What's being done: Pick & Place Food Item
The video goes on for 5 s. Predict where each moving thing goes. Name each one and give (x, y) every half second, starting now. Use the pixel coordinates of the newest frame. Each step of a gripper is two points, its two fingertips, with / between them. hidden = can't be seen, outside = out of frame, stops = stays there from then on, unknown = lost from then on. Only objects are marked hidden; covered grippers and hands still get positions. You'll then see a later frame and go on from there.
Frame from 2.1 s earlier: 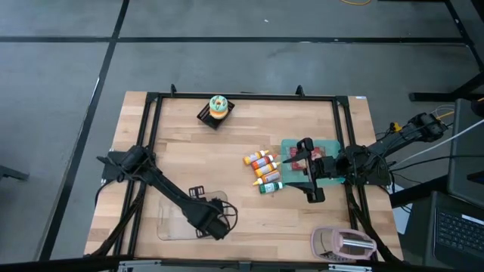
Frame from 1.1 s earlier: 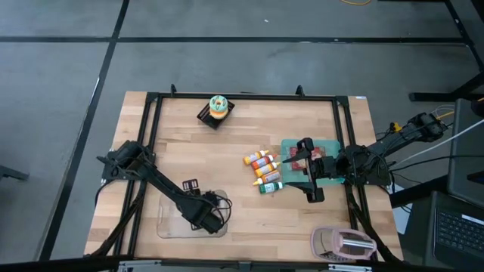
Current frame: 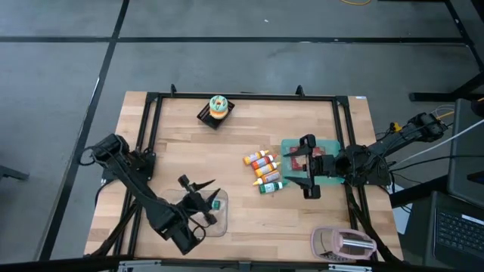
green bottle: (272, 187) (272, 187) (272, 187) (272, 187) (272, 187) (272, 187) (272, 187) hidden hidden hidden (222, 202)
robot's left gripper: (215, 180)/(220, 187) (219, 186)/(222, 192) (251, 228)/(251, 233) (263, 207)/(262, 214) (258, 214)/(256, 221) (252, 216)/(251, 223) (251, 217)/(250, 224) (251, 218)/(250, 224) (250, 217)/(249, 224) (245, 216)/(244, 223) (198, 217)/(197, 226)
robot's right gripper: (283, 176)/(282, 157) (274, 159)/(278, 141) (263, 155)/(269, 139) (269, 157)/(276, 144) (268, 191)/(271, 177) (274, 195)/(275, 181) (273, 195)/(274, 183) (272, 202)/(271, 191) (263, 200)/(262, 195) (252, 201)/(252, 196) (233, 203)/(232, 198)

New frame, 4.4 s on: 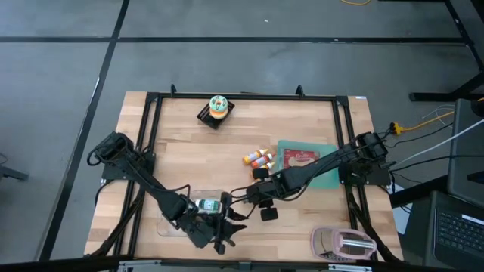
green bottle: hidden hidden (216, 203) (206, 207) (200, 216) (195, 216) stops
robot's left gripper: (248, 218)/(247, 225) (206, 218)/(205, 226) (184, 197)/(185, 205) (185, 192)/(186, 199) (185, 192)/(186, 200) (216, 183)/(217, 189) (239, 173)/(239, 179) (247, 156)/(248, 162) (249, 158)/(250, 164) (250, 156)/(252, 162) (256, 154)/(258, 162)
robot's right gripper: (255, 201)/(254, 196) (239, 202)/(238, 197) (212, 201)/(211, 195) (206, 210)/(205, 205) (207, 217)/(204, 204) (215, 238)/(206, 224) (231, 212)/(231, 197) (274, 174)/(282, 162) stops

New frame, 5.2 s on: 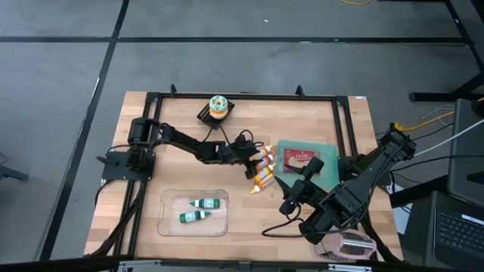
yellow bottle: (262, 153) (263, 152) (265, 152) (259, 145) (235, 159) (208, 173) (204, 176) (202, 180) (201, 181) (208, 192) (210, 203)
robot's left gripper: (260, 152)/(263, 160) (259, 151)/(263, 158) (261, 153)/(263, 157) (261, 143)/(263, 149) (233, 158)/(233, 165) (210, 174)/(210, 182) (206, 174)/(207, 182) (206, 179)/(206, 186) (204, 180)/(204, 187) (209, 190)/(209, 197) (210, 204)/(210, 210)
robot's right gripper: (275, 175)/(283, 164) (275, 175)/(283, 164) (275, 175)/(283, 164) (277, 173)/(286, 162) (306, 199)/(311, 185) (298, 190)/(305, 178) (286, 204)/(291, 191) (308, 250)/(300, 235) (329, 209)/(322, 197) (310, 197)/(308, 186) (310, 194)/(308, 183)

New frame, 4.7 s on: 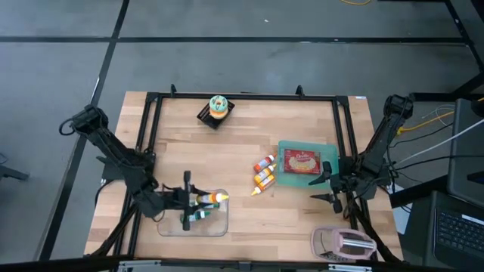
yellow bottle: (213, 198) (209, 207) (210, 216) (210, 219) stops
orange bottle: (265, 162) (265, 162) (265, 162) (265, 162) (265, 162) (265, 162) (265, 163) (265, 163) (263, 163) (257, 159) (239, 175)
robot's left gripper: (214, 197)/(214, 203) (208, 208)/(207, 214) (206, 212)/(205, 219) (214, 200)/(213, 214) (237, 169)/(239, 181) (252, 160)/(255, 170) (256, 157)/(260, 167) (257, 158)/(261, 167) (257, 164)/(261, 172) (260, 159)/(261, 164) (230, 171)/(230, 176)

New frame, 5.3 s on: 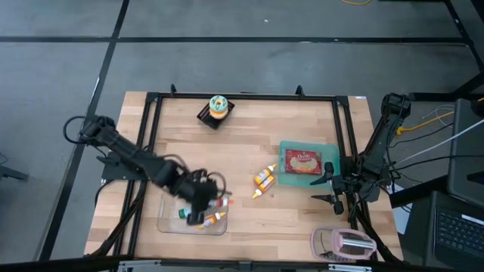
orange bottle: (218, 202) (203, 216) stops
yellow bottle: (265, 175) (265, 175) (265, 175) (265, 175) (265, 175) (265, 171) (264, 167) (265, 162) (231, 183) (203, 205) (184, 222)
robot's left gripper: (212, 200)/(211, 205) (195, 210)/(195, 217) (200, 208)/(200, 220) (236, 178)/(237, 192) (264, 174)/(265, 186) (263, 167)/(266, 177) (256, 166)/(260, 176) (263, 166)/(264, 171) (232, 177)/(232, 182) (192, 214)/(191, 219) (185, 219)/(185, 226)

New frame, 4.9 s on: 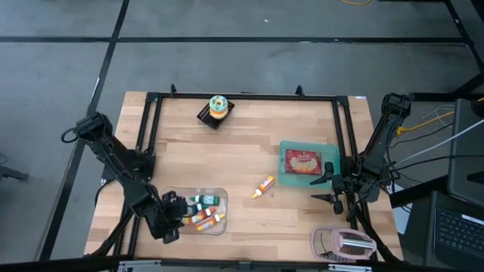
yellow bottle: (265, 187) (265, 187) (265, 187) (265, 187) (265, 187) hidden hidden (247, 188) hidden hidden (178, 214)
robot's left gripper: (184, 220)/(185, 225) (196, 214)/(195, 229) (229, 178)/(231, 190) (252, 173)/(254, 184) (262, 177)/(264, 188) (259, 178)/(263, 188) (257, 185)/(258, 191) (236, 190)/(235, 198) (195, 210)/(195, 218) (184, 201)/(187, 213) (208, 183)/(211, 200)

